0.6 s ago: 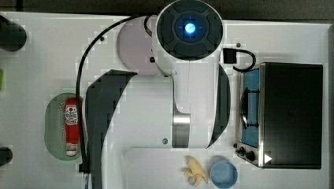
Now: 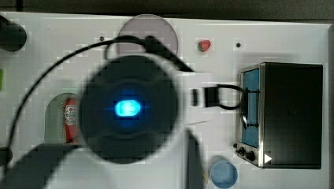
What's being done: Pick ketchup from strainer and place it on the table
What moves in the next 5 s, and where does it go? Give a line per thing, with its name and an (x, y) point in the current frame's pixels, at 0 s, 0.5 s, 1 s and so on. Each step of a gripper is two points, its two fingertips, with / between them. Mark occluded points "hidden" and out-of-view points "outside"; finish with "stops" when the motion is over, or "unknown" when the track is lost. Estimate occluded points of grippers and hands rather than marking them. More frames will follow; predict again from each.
red ketchup bottle: (74, 125) (74, 125) (74, 125) (74, 125) (74, 125) hidden hidden hidden (57, 116) (80, 94) hidden
gripper: (171, 112)/(140, 85) (104, 114)/(71, 100) (64, 125)/(33, 120) (62, 121)/(33, 120) (76, 129)/(53, 127) (82, 124)/(60, 124) (83, 119)/(65, 117) (78, 120)/(62, 119) (59, 118)/(40, 113) (75, 92)/(54, 86) (176, 69)/(158, 62)

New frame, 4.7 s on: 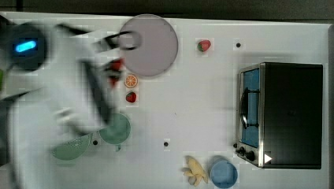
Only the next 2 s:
red ketchup bottle: (109, 81) hidden hidden hidden (175, 105)
gripper: (117, 73)/(97, 67) (208, 79)/(191, 70) (217, 93)/(201, 85) (188, 105)/(172, 100) (183, 109)/(163, 102)

